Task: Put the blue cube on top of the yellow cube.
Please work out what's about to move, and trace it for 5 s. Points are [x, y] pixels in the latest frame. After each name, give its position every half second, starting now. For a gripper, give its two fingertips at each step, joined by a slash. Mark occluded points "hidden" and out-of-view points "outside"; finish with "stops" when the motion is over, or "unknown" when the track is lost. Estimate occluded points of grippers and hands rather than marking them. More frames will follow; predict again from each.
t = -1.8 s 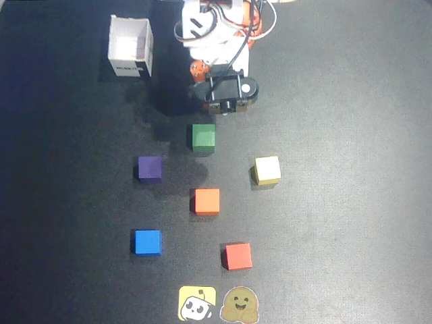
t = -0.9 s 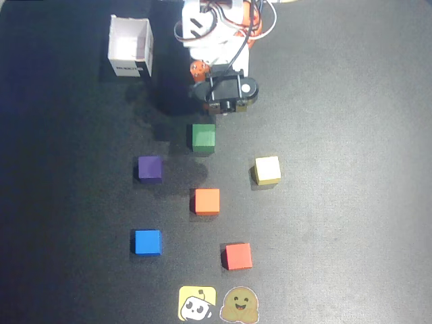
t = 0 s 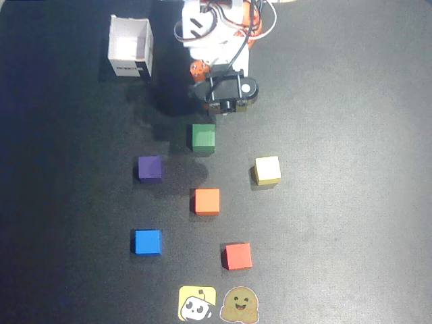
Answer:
gripper: [221, 111]/[220, 111] [221, 111]/[220, 111] [221, 111]/[220, 111] [221, 111]/[220, 111] [221, 111]/[220, 111] [221, 111]/[220, 111] [221, 111]/[220, 111] [221, 111]/[220, 111] [221, 111]/[220, 111] [221, 112]/[220, 112] [213, 118]/[210, 118]

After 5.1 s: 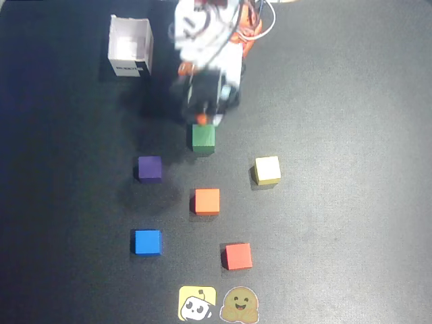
gripper: [212, 123]/[208, 122] [186, 160]/[172, 156] [168, 193]/[150, 187] [161, 210]/[144, 204] [158, 228]/[138, 221] [165, 237]/[143, 230] [166, 243]/[143, 238] [164, 244]/[143, 240] [164, 243]/[147, 240] [163, 243]/[148, 240] [167, 219]/[152, 214]

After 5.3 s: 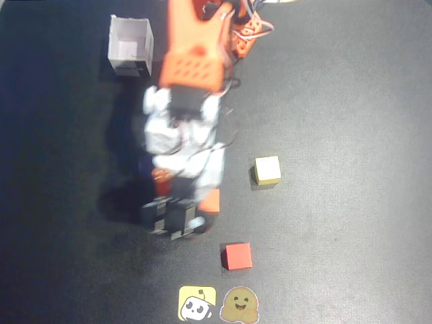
blue cube: hidden [249, 179] [271, 172] [269, 161] [268, 165] [267, 169] [270, 167] [270, 166] [269, 165] [269, 165] hidden
gripper: [198, 201]/[182, 198] [262, 179]/[245, 179] [279, 170]/[264, 171] [279, 162]/[263, 163] [277, 167]/[262, 167] [277, 166]/[261, 167] [279, 162]/[264, 163] [279, 162]/[263, 163] [279, 160]/[258, 162] [283, 161]/[260, 162] [286, 159]/[262, 161]

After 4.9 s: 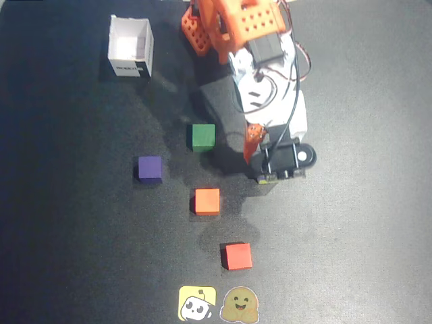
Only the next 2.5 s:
gripper: [286, 161]/[262, 162] [272, 154]/[266, 155] [243, 139]/[243, 139] [230, 132]/[229, 132] [229, 111]/[229, 111] [229, 111]/[229, 111]

